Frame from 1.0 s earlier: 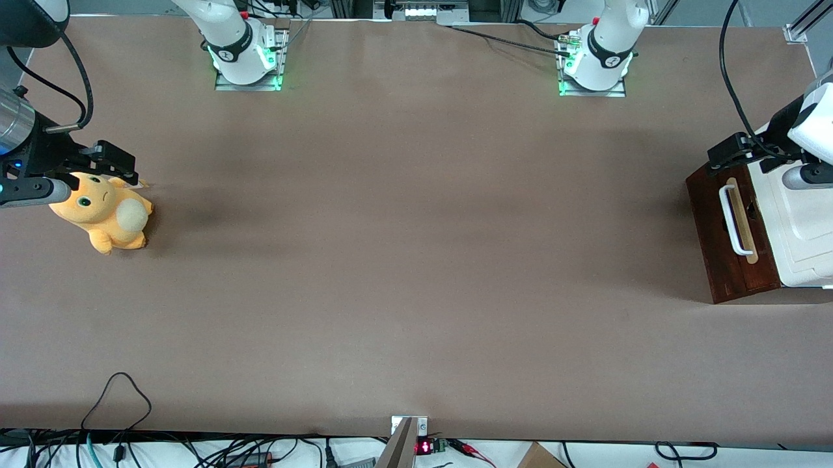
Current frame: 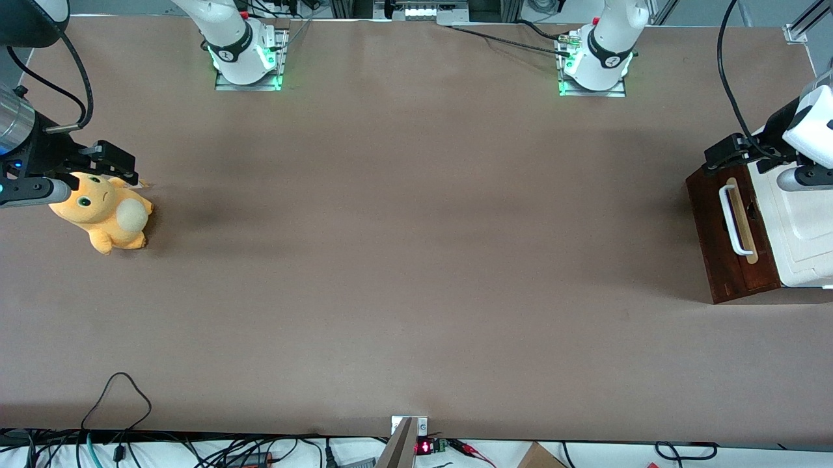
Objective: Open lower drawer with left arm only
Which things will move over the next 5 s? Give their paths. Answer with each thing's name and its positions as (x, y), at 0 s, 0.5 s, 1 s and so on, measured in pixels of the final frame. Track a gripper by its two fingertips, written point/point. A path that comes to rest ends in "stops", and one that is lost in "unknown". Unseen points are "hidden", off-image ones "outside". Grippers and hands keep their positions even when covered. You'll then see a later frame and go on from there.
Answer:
gripper: (705, 172)/(756, 169) (710, 170)/(766, 167) (691, 176)/(747, 160) (689, 193)/(728, 177) (694, 204)/(726, 192) (721, 209)/(753, 199) (718, 215)/(748, 207) (727, 216)/(747, 211) (730, 215)/(747, 211) stops

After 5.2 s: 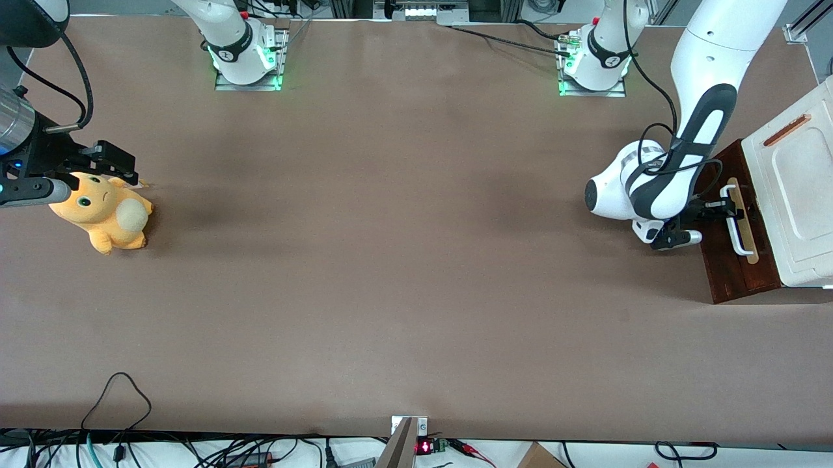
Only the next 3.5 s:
wooden drawer with white handle: (781, 220) (770, 220) (742, 222) (724, 222) stops
gripper: (737, 217)/(744, 215) (732, 218)/(738, 216) (696, 221)/(702, 220) (672, 225)/(680, 223) (640, 229)/(673, 222) (655, 202)/(708, 197) (695, 166)/(747, 166) (701, 159)/(755, 159)

